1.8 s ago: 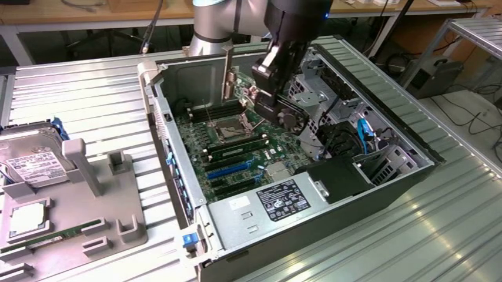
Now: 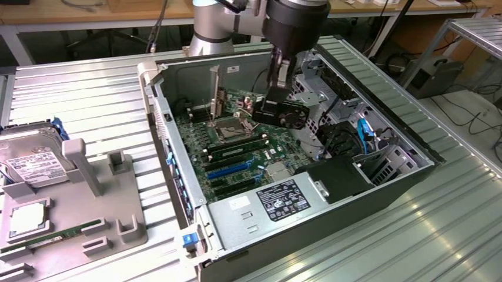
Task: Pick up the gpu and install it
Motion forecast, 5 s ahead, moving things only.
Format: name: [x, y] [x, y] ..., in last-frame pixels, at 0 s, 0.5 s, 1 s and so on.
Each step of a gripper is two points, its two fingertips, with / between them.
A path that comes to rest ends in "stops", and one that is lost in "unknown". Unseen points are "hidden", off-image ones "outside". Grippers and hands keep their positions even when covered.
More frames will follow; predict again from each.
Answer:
graphics card with black fan: [263, 109] [261, 111] [260, 113] [259, 116] [257, 119] [253, 124] [248, 129] [243, 133] [240, 137] [237, 141] [235, 144]
gripper: [271, 102]/[269, 109] [269, 104]/[269, 111] [268, 106]/[269, 113] [267, 107]/[269, 114] [265, 109]/[268, 116] [263, 113]/[267, 120] [253, 120]/[256, 127] [249, 124]/[253, 131] [247, 128]/[251, 135] [243, 133]/[247, 140] [240, 138]/[244, 144]

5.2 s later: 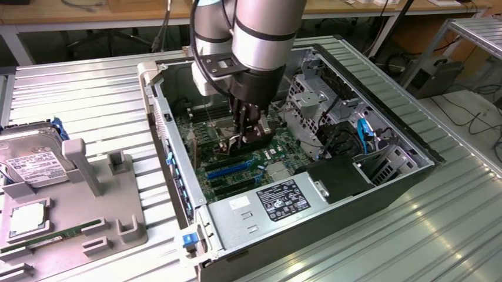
graphics card with black fan: [234, 146] [232, 149] [231, 152] [230, 156] [229, 158] [228, 160] stops
gripper: [239, 140]/[243, 147] [238, 143]/[241, 149] [237, 144]/[241, 151] [236, 148]/[240, 154] [235, 151]/[238, 157] [232, 156]/[235, 163] [231, 146]/[238, 159] [230, 145]/[234, 153] [230, 149]/[230, 149] stops

